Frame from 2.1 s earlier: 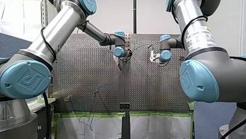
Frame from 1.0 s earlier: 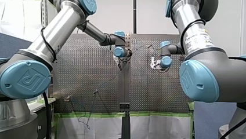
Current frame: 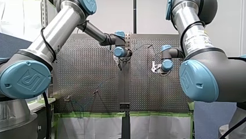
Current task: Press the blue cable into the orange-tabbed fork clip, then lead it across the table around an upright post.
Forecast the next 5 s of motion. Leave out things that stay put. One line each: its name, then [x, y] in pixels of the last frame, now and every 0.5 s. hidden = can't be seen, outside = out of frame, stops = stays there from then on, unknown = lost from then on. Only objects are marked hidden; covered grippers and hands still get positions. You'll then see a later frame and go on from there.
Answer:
thin blue cable: [111, 79] [113, 78] [114, 78] [117, 77] [119, 75] [122, 73] [123, 73] stops
robot's left gripper: [131, 53] [130, 53] [130, 53] [131, 53] [130, 53] [131, 53] [131, 53] [130, 56] [129, 60] stops
robot's right gripper: [164, 71] [165, 73] [165, 77] [167, 83] [171, 91] [173, 99] [176, 104] stops

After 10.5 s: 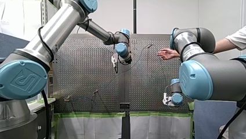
thin blue cable: [124, 71] [122, 106] [120, 126] [120, 125] [120, 128] [119, 129] [120, 128] [120, 128] [120, 129] [119, 131] [119, 131]
robot's right gripper: [177, 103] [177, 103] [177, 103] [177, 103] [177, 103] [177, 103] [177, 103] [177, 103] [177, 103] [178, 110] [178, 112]

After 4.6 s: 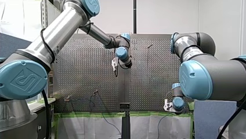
robot's left gripper: [130, 65] [130, 65] [130, 65] [132, 60] [136, 47] [137, 38] [141, 44] [143, 44] [142, 43] [140, 44] [138, 44]
robot's right gripper: [178, 111] [178, 112] [178, 112] [177, 110] [174, 98] [173, 102] [172, 102] [171, 102] stops

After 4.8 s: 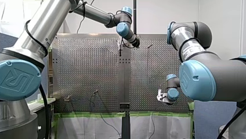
thin blue cable: [118, 131] [118, 131] [118, 131] [118, 131] [118, 132] [121, 129] [124, 128] [127, 125] [129, 123] [131, 121] [131, 121]
robot's left gripper: [139, 44] [138, 44] [138, 44] [135, 44] [137, 44] [143, 43] [145, 46] [146, 54] [145, 57] [146, 56] [149, 58]
robot's right gripper: [169, 102] [169, 102] [169, 102] [169, 102] [169, 100] [170, 93] [170, 83] [168, 71] [168, 61] [167, 55] [166, 55]

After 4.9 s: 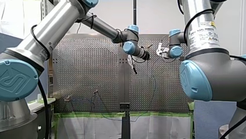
robot's left gripper: [148, 56] [150, 60] [152, 64] [151, 65] [152, 69] [151, 68] [151, 61] [152, 59] [151, 63] [150, 68] [149, 68]
robot's right gripper: [167, 55] [165, 55] [164, 55] [163, 55] stops

